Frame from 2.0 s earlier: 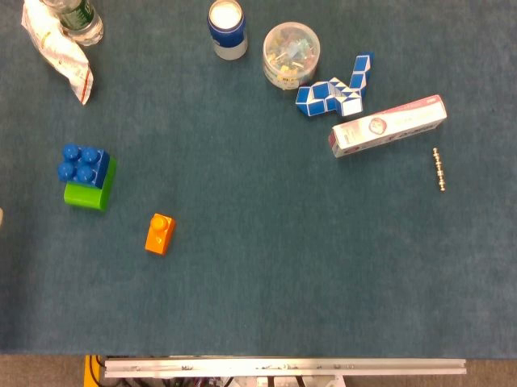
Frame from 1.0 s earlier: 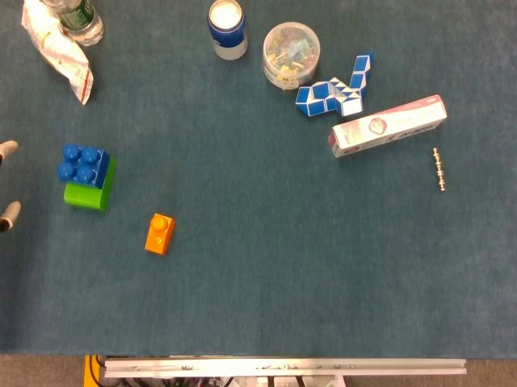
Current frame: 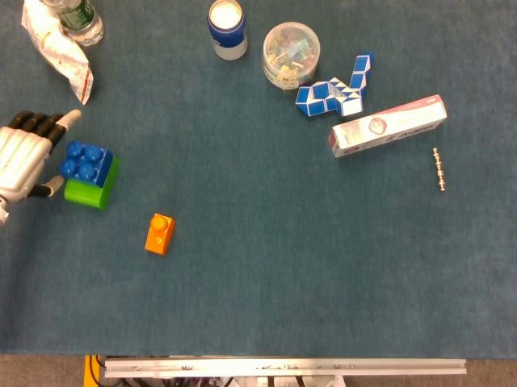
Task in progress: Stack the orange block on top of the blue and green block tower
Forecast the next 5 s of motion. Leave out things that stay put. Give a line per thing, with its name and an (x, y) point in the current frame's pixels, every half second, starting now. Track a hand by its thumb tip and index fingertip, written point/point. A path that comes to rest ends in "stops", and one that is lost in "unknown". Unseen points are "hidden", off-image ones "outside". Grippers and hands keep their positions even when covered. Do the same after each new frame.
blue and green block tower: (90, 175) (117, 166) (142, 160) (148, 159) stops
orange block: (160, 234) (160, 234) (160, 234) (160, 234) (160, 234) (160, 234) (160, 234) (160, 234) (157, 234) (149, 233) (145, 231)
white five-fingered robot hand: (61, 178)/(78, 113) (91, 165)/(113, 100) (119, 158)/(143, 94) (110, 160)/(131, 93) (106, 194)/(129, 142) (122, 231)/(150, 194) (143, 243)/(176, 216) (150, 251)/(183, 229) (146, 252)/(177, 231) (132, 244)/(161, 223) (126, 239)/(150, 218)

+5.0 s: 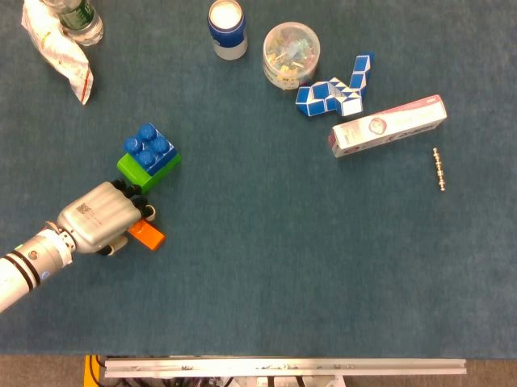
orange block: (145, 231) (145, 231) (144, 231) (146, 233) (146, 219) (147, 193) (157, 169) (155, 154) (148, 153) (147, 156) (144, 151)
white five-fingered robot hand: (126, 239)/(150, 218) (133, 237)/(153, 219) (128, 237)/(145, 218) (136, 239)/(149, 222) (135, 227)/(148, 207) (135, 201)/(149, 180) (143, 176)/(159, 156) (143, 159)/(159, 141) (136, 158)/(153, 141) (135, 159)/(153, 143) (131, 153)/(149, 138)

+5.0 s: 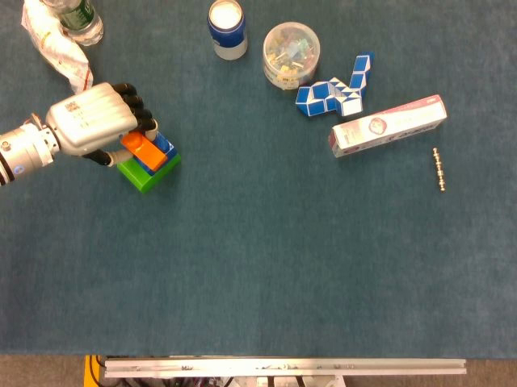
orange block: (144, 151) (137, 151) (140, 150) (141, 150) (141, 146) (137, 147) (135, 149) stops
white five-fingered robot hand: (131, 153)/(149, 138) (124, 154)/(143, 138) (127, 154)/(145, 137) (128, 154)/(146, 137) (130, 149)/(147, 133) (124, 151)/(141, 134) (123, 153)/(139, 136) stops

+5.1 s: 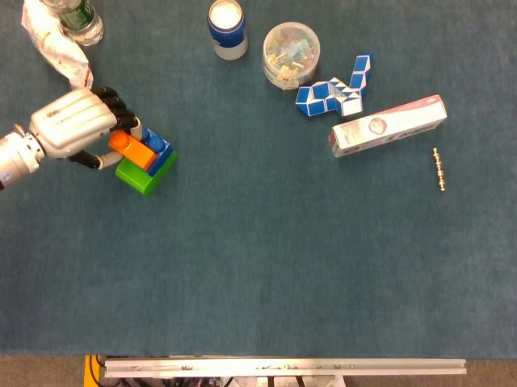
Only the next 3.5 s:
white five-fingered robot hand: (121, 155)/(136, 137) (121, 157)/(137, 139) (120, 157)/(148, 132) (119, 156)/(136, 139) (120, 157)/(135, 138) (121, 158)/(136, 139) (122, 159)/(136, 139) (120, 158)/(148, 122)

